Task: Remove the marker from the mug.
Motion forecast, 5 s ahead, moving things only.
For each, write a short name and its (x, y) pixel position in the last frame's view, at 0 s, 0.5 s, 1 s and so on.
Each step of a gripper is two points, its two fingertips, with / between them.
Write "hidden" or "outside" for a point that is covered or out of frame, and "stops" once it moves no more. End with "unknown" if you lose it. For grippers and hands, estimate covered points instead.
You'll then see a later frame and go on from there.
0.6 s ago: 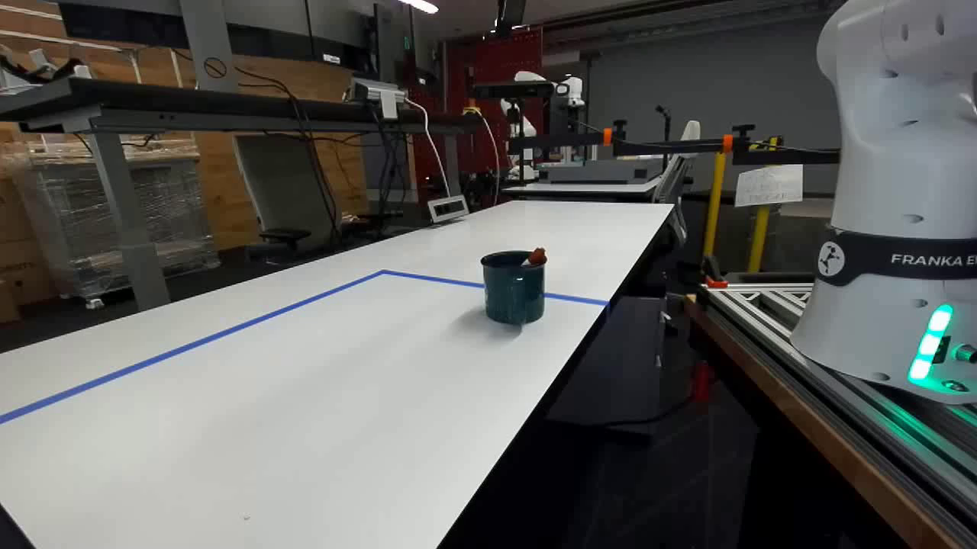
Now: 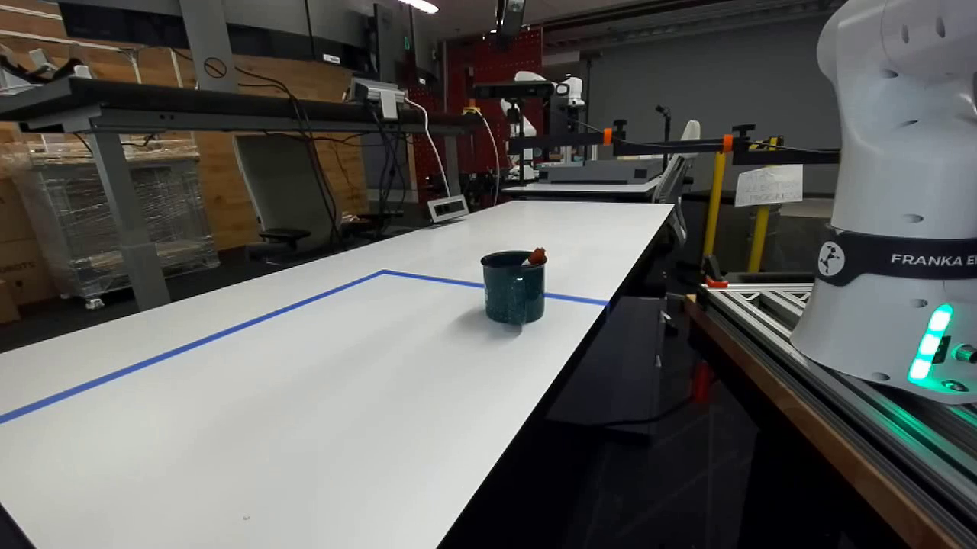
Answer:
gripper: (500, 52)/(509, 40) (501, 101)/(506, 94) (511, 147)/(510, 147) (515, 179)/(514, 183) (517, 202)/(513, 210) (518, 218)/(512, 229) (519, 237)/(514, 247) (518, 249)/(514, 260) (519, 252)/(515, 262) (524, 258)/(521, 267) (527, 264)/(525, 272)

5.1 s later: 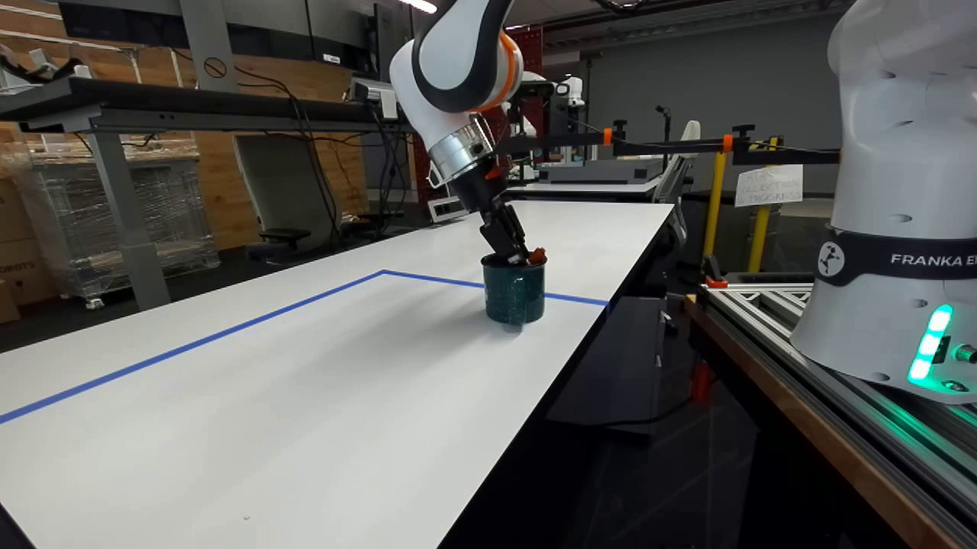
marker with orange-red cap: (519, 279) (523, 249) (526, 219) (486, 177) (454, 211) (432, 249) (439, 276) (432, 291) (408, 320) (389, 333) (381, 338)
gripper: (528, 266)/(525, 274) (526, 269)/(524, 273) (535, 223)/(533, 225) (501, 173)/(497, 174) (442, 199)/(437, 201) (443, 253)/(437, 256) (448, 278)/(442, 281) (445, 285)/(437, 291) (444, 260)/(420, 273) (463, 198)/(436, 203) (464, 160)/(440, 162)

